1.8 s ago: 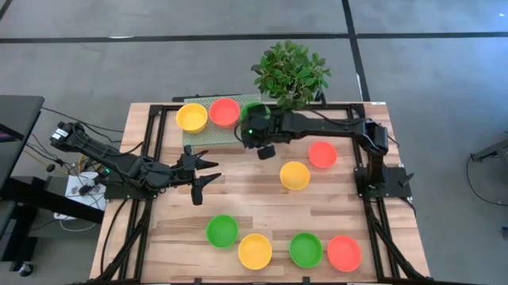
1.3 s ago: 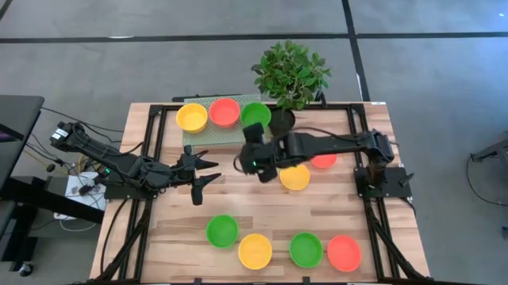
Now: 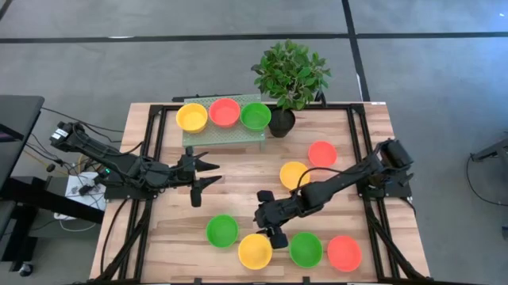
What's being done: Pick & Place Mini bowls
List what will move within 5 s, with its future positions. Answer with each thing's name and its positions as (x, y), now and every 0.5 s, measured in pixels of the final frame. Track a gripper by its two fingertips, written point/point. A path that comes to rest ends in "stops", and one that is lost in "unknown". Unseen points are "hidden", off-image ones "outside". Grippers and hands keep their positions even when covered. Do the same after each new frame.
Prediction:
green mini bowl: (306, 249) (306, 249) (306, 249) (306, 249) (307, 248) (294, 237) (275, 205) (256, 141) (260, 106) (257, 109) (256, 113)
robot's left gripper: (220, 167)/(222, 176) (220, 167)/(222, 176) (220, 167)/(222, 176) (220, 167)/(222, 176) (221, 166)/(222, 175) (221, 166)/(222, 175) (221, 166)/(222, 175) (221, 166)/(222, 175) (221, 162)/(223, 171) (221, 157)/(224, 165) (221, 157)/(224, 165)
robot's right gripper: (257, 234)/(254, 223) (292, 255)/(293, 247) (291, 258)/(293, 251) (291, 260)/(294, 254) (291, 261)/(294, 255) (294, 260)/(294, 259) (277, 219)/(277, 218) (261, 156)/(261, 156) (261, 124)/(261, 123) (257, 125)/(257, 125) (257, 126)/(257, 123)

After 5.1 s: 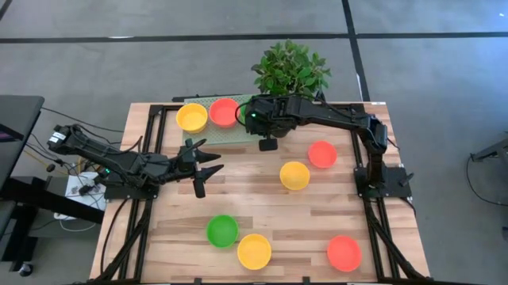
robot's left gripper: (221, 157)/(224, 165) (221, 157)/(224, 165) (221, 157)/(224, 165) (221, 157)/(224, 165) (226, 174)/(225, 183) (240, 186)/(240, 195) (253, 206)/(253, 214) (248, 229)/(247, 237) (250, 232)/(249, 239) (252, 230)/(252, 232) (255, 225)/(255, 225)
robot's right gripper: (257, 126)/(257, 123) (257, 127)/(257, 122) (256, 129)/(256, 125) (251, 134)/(250, 129) (270, 178)/(269, 172) (285, 190)/(284, 185) (288, 190)/(288, 186) stops

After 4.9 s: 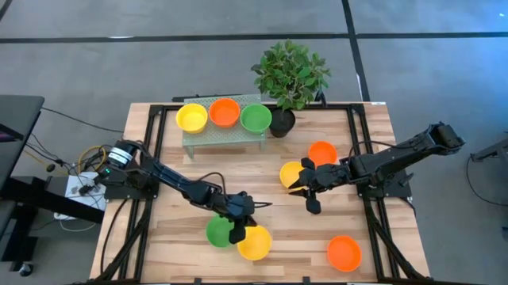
yellow mini bowl: (254, 242) (250, 226) (232, 169) (200, 116) (194, 115) (193, 116) (193, 119) stops
robot's left gripper: (255, 225)/(255, 225) (254, 215)/(254, 215) (225, 149)/(225, 149) (181, 105)/(181, 105) (178, 108)/(178, 108) (179, 113)/(179, 113) (179, 109)/(183, 110) (205, 129)/(206, 132) (218, 190)/(218, 194) (222, 191)/(222, 196) (223, 208)/(223, 214)
robot's right gripper: (289, 194)/(288, 189) (289, 194)/(288, 189) (289, 194)/(288, 189) (289, 194)/(288, 189) (289, 194)/(288, 189) (289, 194)/(288, 189) (288, 191)/(288, 187) (288, 191)/(287, 187) (279, 190)/(279, 186) (256, 214)/(254, 209) (251, 222)/(249, 217)

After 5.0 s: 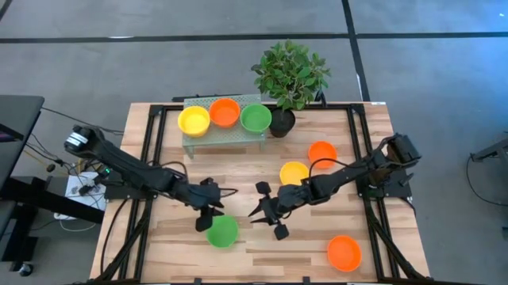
green mini bowl: (222, 231) (222, 231) (221, 227) (226, 219) (231, 211) (236, 205) (242, 201) (251, 165) (256, 119) stops
robot's left gripper: (223, 208)/(223, 214) (219, 209)/(220, 216) (216, 208)/(217, 214) (223, 203)/(223, 203) (227, 198)/(227, 198) (229, 195)/(229, 196) (231, 180)/(232, 184) (225, 171)/(225, 175) stops
robot's right gripper: (251, 222)/(249, 217) (254, 227)/(250, 217) (250, 236)/(245, 226) (238, 236)/(233, 228) (240, 229)/(236, 222) (238, 220)/(238, 219) (240, 219)/(240, 218) (250, 180)/(250, 179) (251, 133)/(251, 132) (252, 130)/(252, 129) (250, 131)/(251, 127)

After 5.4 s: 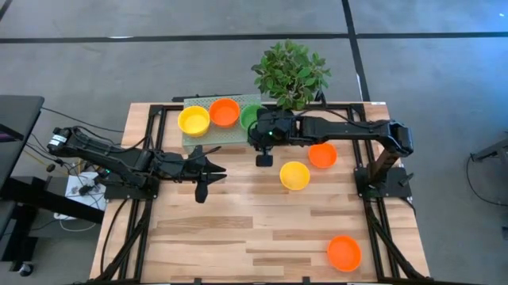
yellow mini bowl: (294, 176) (294, 176) (294, 176) (294, 176) (296, 177) (280, 186) (264, 196) (257, 197) (255, 196) (240, 192) (218, 164)
robot's left gripper: (226, 171)/(226, 175) (226, 171)/(227, 175) (241, 184)/(241, 189) (258, 186)/(257, 191) (261, 185)/(260, 189) (259, 192)/(258, 197) (259, 199)/(256, 206) (254, 204)/(252, 210) (252, 209)/(252, 209) (241, 220)/(241, 220) (222, 180)/(222, 180)
robot's right gripper: (247, 142)/(247, 137) (272, 172)/(271, 167) (294, 180)/(295, 175) (294, 189)/(295, 185) (296, 193)/(296, 189) (287, 193)/(287, 193) (265, 210)/(265, 210) (260, 213)/(260, 213) (258, 213)/(257, 211) (261, 220)/(261, 216) (264, 220)/(264, 216)

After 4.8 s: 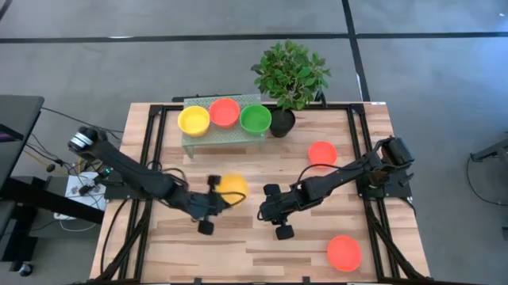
yellow mini bowl: (232, 189) (198, 125) (191, 114) (193, 116) stops
robot's left gripper: (231, 206)/(231, 207) (205, 137)/(205, 138) (197, 124)/(197, 125) (201, 127)/(202, 128) (203, 123)/(206, 128) (224, 150)/(225, 156) (229, 174)/(228, 180) stops
robot's right gripper: (265, 221)/(264, 218) (265, 218)/(264, 215) (266, 218)/(265, 215) (265, 218)/(265, 215) (265, 218)/(265, 215) (268, 218)/(267, 214) (287, 222)/(287, 218) (314, 184)/(315, 181) (313, 167)/(315, 164) stops

